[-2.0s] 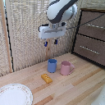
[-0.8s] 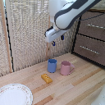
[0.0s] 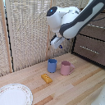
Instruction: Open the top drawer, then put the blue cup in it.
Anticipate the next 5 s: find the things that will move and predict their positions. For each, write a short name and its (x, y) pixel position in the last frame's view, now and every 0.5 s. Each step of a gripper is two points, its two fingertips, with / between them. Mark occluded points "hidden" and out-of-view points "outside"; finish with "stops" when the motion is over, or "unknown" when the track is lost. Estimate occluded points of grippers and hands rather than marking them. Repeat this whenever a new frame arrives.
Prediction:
brown fabric top drawer: (93, 25) (93, 25) (93, 25) (93, 25) (93, 25) (93, 25) (93, 25) (93, 25) (93, 25) (92, 26) (90, 28)
gripper: (68, 40)/(62, 47) (70, 36)/(65, 44) (72, 31)/(67, 40) (77, 30)/(73, 39) (84, 27)/(80, 37) (94, 22)/(90, 32) (100, 18)/(95, 28) (102, 21)/(98, 31) (100, 25)/(98, 30) (96, 27)/(95, 29) (90, 29)/(89, 30)

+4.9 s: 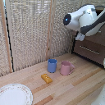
brown fabric top drawer: (91, 28) (89, 29) (88, 30) stops
gripper: (91, 29)/(90, 30) (86, 31)/(85, 32) (84, 32)/(83, 34) (83, 28)/(80, 35) (78, 32)/(73, 41) (77, 36)/(71, 44) (77, 40)/(69, 46) (72, 48)/(64, 53) (64, 53)/(57, 57) (61, 55)/(54, 59) (60, 60)/(53, 64)

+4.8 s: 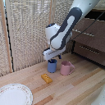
blue cup: (52, 66) (52, 66) (52, 66) (52, 65) (52, 54) (52, 43) (54, 31) (61, 18) (69, 7) (77, 3) (86, 1)
gripper: (60, 58)/(53, 62) (60, 62)/(53, 66) (59, 63)/(55, 66) (56, 62)/(56, 62) (56, 52)/(56, 52) (56, 40)/(56, 40) (59, 28)/(58, 28) (65, 15)/(64, 15) outside outside outside

